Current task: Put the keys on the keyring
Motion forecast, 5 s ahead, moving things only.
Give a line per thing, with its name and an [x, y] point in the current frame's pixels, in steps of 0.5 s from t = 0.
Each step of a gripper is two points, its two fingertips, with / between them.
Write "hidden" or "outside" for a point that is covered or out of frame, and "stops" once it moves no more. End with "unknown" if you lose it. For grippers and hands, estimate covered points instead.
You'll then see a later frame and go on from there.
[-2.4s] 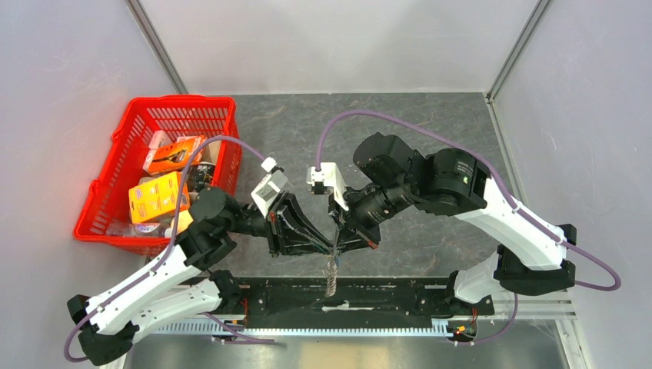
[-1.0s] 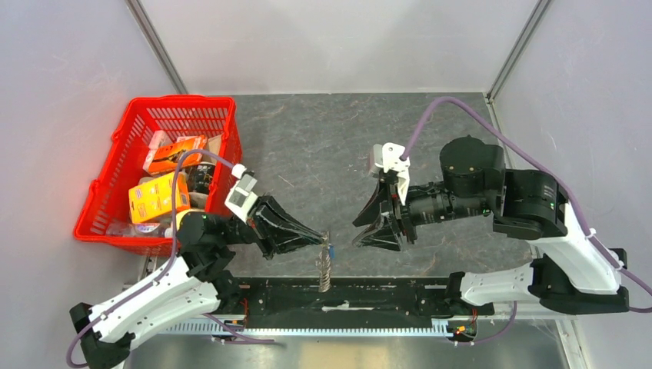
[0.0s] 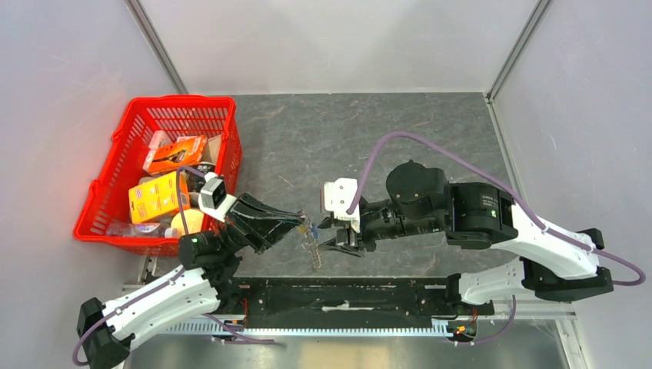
keyring with keys and chain: [310, 240] [305, 241] [302, 241] [300, 236] [298, 230] [295, 225] [297, 225] [299, 225] [307, 224] [317, 223] [328, 214]
robot's left gripper: [303, 216]/[303, 216] [300, 217]/[300, 217] [298, 218]/[298, 218] [296, 216]/[296, 216] [292, 213]/[292, 213] [287, 211]/[287, 211] [285, 210]/[285, 210] [291, 208]/[291, 208] [296, 208]/[296, 208] [316, 198]/[316, 198] [332, 185]/[332, 185]
robot's right gripper: [318, 245]/[318, 227] [312, 232]/[312, 220] [307, 225]/[307, 225] [305, 227]/[305, 227] [297, 229]/[297, 229] [288, 230]/[288, 230] [283, 231]/[283, 231] [297, 228]/[297, 228] [325, 224]/[327, 218] [348, 219]/[362, 195] [360, 190]/[382, 172]

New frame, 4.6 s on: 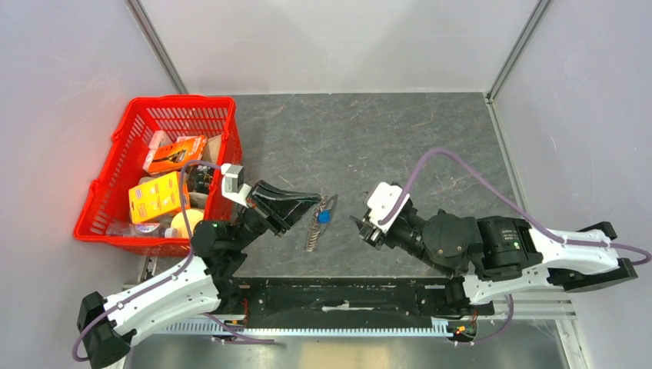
keyring with keys and chain: [320, 221] [330, 213] [330, 206] [330, 208] [337, 212] [341, 211] [342, 209] [344, 208] [350, 208] [354, 208] [344, 203]
robot's left gripper: [320, 195]/[320, 195] [334, 182]/[334, 182] [336, 180]/[336, 180] [335, 190]/[335, 190] [343, 190]/[343, 190] [348, 189]/[348, 189] [349, 192]/[349, 192] [349, 189]/[349, 189] [350, 189]/[350, 189] [331, 181]/[348, 197] [323, 183]/[342, 199]
robot's right gripper: [351, 213]/[366, 191] [360, 187]/[382, 170] [373, 184]/[398, 176] [372, 204]/[396, 197] [348, 215]/[369, 200] [331, 225]/[351, 204] [335, 212]/[352, 197] [340, 209]/[346, 203] [342, 208]/[346, 204] [346, 207]/[351, 204] [339, 199]/[343, 198]

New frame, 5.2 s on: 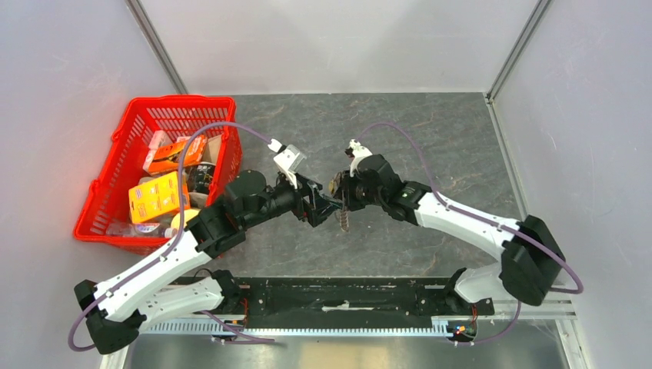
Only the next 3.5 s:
keyring with keys and chain: [341, 202] [335, 212] stops
robot's left gripper: [324, 186]/[342, 202] [325, 186]/[342, 203] [325, 187]/[343, 203] [327, 187]/[345, 203] [328, 188]/[346, 205] [326, 187]/[344, 203] [323, 186]/[342, 202] [308, 183]/[331, 197]
robot's right gripper: [332, 202]/[336, 201] [324, 215]/[328, 215] [327, 220]/[330, 219] [329, 221]/[338, 220] [337, 223]/[347, 222] [341, 209]/[361, 206] [360, 191]/[388, 188] [390, 173]/[423, 171]

